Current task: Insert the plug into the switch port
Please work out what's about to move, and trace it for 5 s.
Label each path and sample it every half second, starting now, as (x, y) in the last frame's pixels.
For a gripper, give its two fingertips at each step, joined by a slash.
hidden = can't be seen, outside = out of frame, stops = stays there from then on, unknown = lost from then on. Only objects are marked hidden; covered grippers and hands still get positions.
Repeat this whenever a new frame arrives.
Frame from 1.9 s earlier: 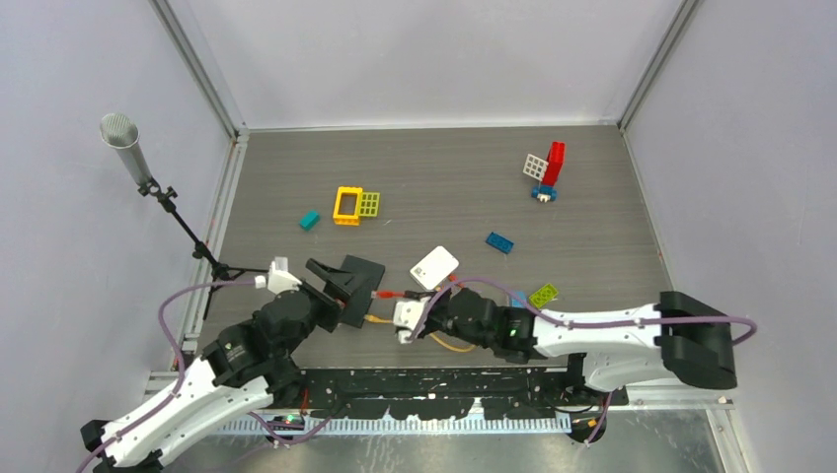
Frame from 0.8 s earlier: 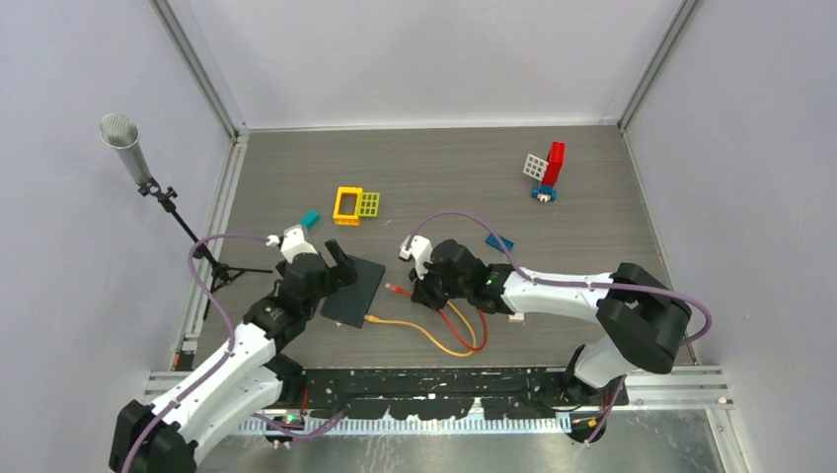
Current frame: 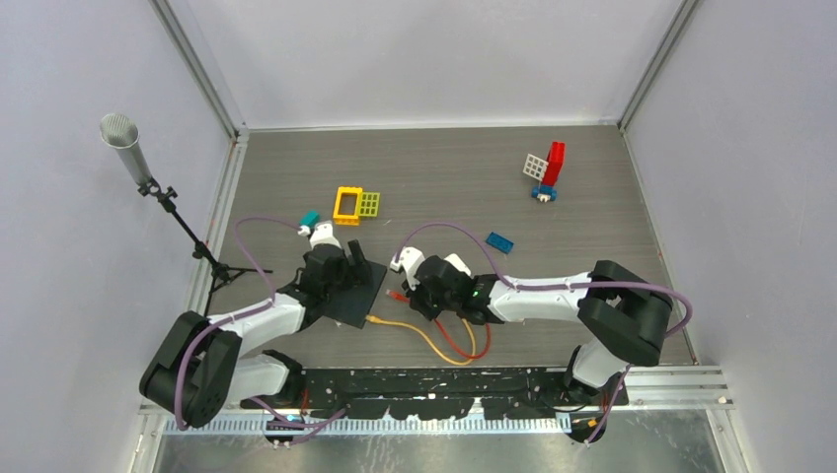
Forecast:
yellow cable: (447, 359) (451, 367) (451, 371) stops

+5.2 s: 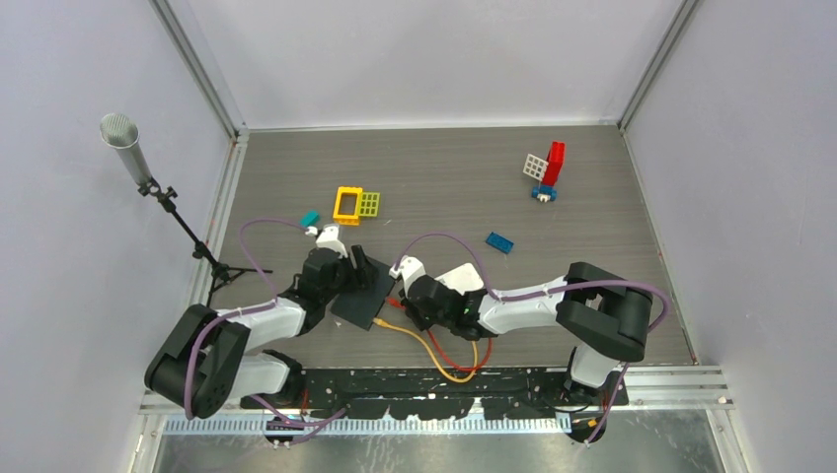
black network switch: (364, 293) (364, 291) (364, 290) (365, 289) (366, 288) (368, 289) (374, 294) (381, 301) stops
small white network box: (459, 282) (458, 282) (457, 282) (456, 282) (456, 282) (458, 283) (462, 287) (467, 294) stops
red cable with plug: (462, 370) (461, 369) (461, 369) (460, 368) (460, 368) (462, 369) (470, 372) (476, 381) stops
yellow cable: (450, 376) (449, 376) (448, 375) (447, 375) (447, 375) (449, 376) (455, 379) (459, 387) stops
robot's left gripper: (356, 271)/(377, 268) (359, 268)/(376, 265) (359, 268)/(376, 265) (358, 267)/(374, 264) (359, 265)/(375, 262) (359, 265)/(375, 262) (365, 267)/(381, 265) (374, 275)/(391, 274) stops

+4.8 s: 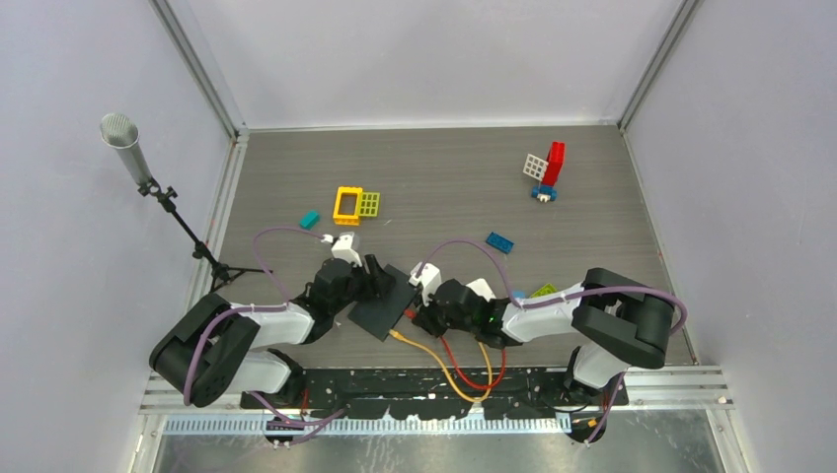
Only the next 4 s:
robot's left gripper: (377, 278)/(394, 277) (374, 279)/(389, 278) (375, 276)/(389, 275) (377, 276)/(392, 275) (374, 276)/(389, 274) (358, 277)/(390, 274) (320, 257)/(358, 249) (308, 283)/(345, 275) (301, 292)/(338, 280)
robot's right gripper: (416, 319)/(417, 317) (414, 314)/(414, 314) (415, 311)/(415, 311) (417, 311)/(418, 311) (417, 309)/(417, 309) (410, 310)/(410, 309) (395, 310)/(407, 297) (438, 273)/(456, 262) (517, 275)/(538, 271)

